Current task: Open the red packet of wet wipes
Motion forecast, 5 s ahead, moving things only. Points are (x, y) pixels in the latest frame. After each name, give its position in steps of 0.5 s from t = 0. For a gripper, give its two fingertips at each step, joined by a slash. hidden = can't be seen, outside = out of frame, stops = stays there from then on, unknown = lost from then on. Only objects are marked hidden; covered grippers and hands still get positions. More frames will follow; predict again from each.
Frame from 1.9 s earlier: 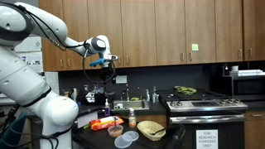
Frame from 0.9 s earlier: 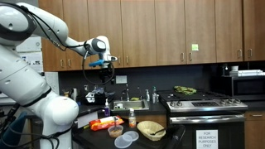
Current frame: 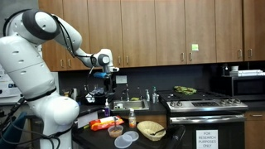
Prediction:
gripper: (114, 92)/(108, 91) (109, 98)/(105, 95) (106, 105)/(103, 101) (106, 109)/(103, 103) (100, 113)/(98, 106) (102, 117)/(99, 110) (106, 118)/(103, 112) (110, 119)/(105, 113) stops

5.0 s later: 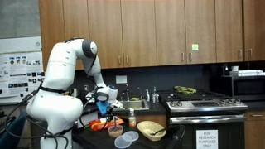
gripper: (109, 121)/(106, 115) (108, 122)/(104, 115) (107, 122)/(103, 115) (107, 122)/(103, 115) (107, 121)/(103, 114) (107, 119)/(103, 112) (107, 117)/(104, 111) (107, 117)/(103, 110) (106, 115)/(105, 112) stops

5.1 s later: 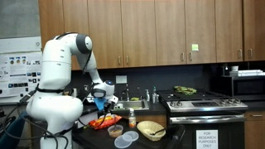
gripper: (106, 114)/(106, 114) (106, 114)/(106, 114) (106, 113)/(106, 113) (105, 110)/(105, 110) (104, 111)/(104, 111) (104, 112)/(104, 112) (104, 111)/(102, 110) (105, 110)/(99, 108) (104, 111)/(98, 108) (103, 108)/(97, 106) (103, 107)/(96, 104)

